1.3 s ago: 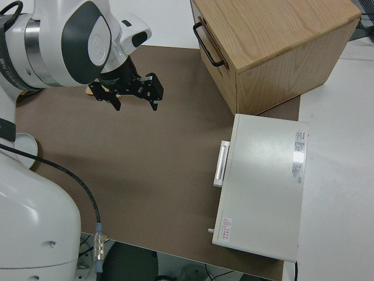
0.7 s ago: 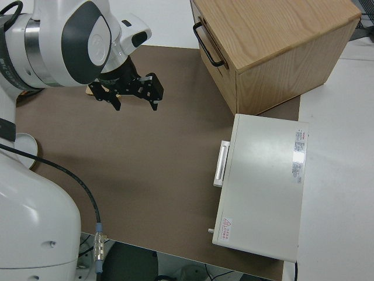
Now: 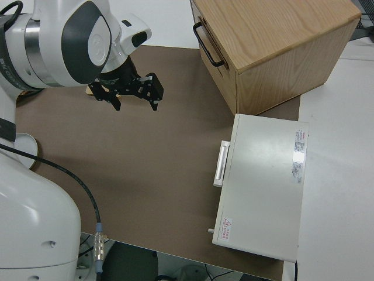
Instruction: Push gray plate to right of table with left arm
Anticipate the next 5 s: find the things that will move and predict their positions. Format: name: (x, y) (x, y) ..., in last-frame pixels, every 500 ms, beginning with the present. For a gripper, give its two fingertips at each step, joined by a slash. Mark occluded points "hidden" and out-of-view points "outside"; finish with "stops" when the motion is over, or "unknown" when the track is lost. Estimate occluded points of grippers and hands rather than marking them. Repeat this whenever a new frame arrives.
gray plate: (18, 153) (18, 153) (18, 153) (18, 153) (19, 152) (20, 151) (25, 148) (30, 146) (42, 143) (63, 143) (84, 146)
left gripper: outside outside outside outside outside outside outside outside (25, 146)/(27, 144) (45, 149)/(47, 147) (66, 155)/(68, 152)

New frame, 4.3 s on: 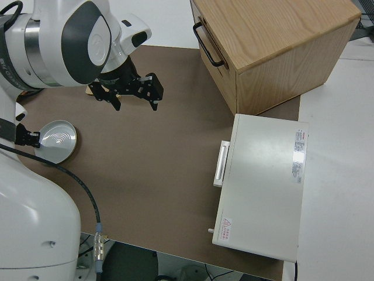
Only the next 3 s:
gray plate: (56, 142) (77, 145) (98, 148) (118, 151) stops
left gripper: (39, 148)/(40, 145) (59, 153)/(61, 151) (80, 158)/(82, 156) (98, 162)/(100, 160) (73, 149)/(88, 146) (53, 138)/(78, 135) outside

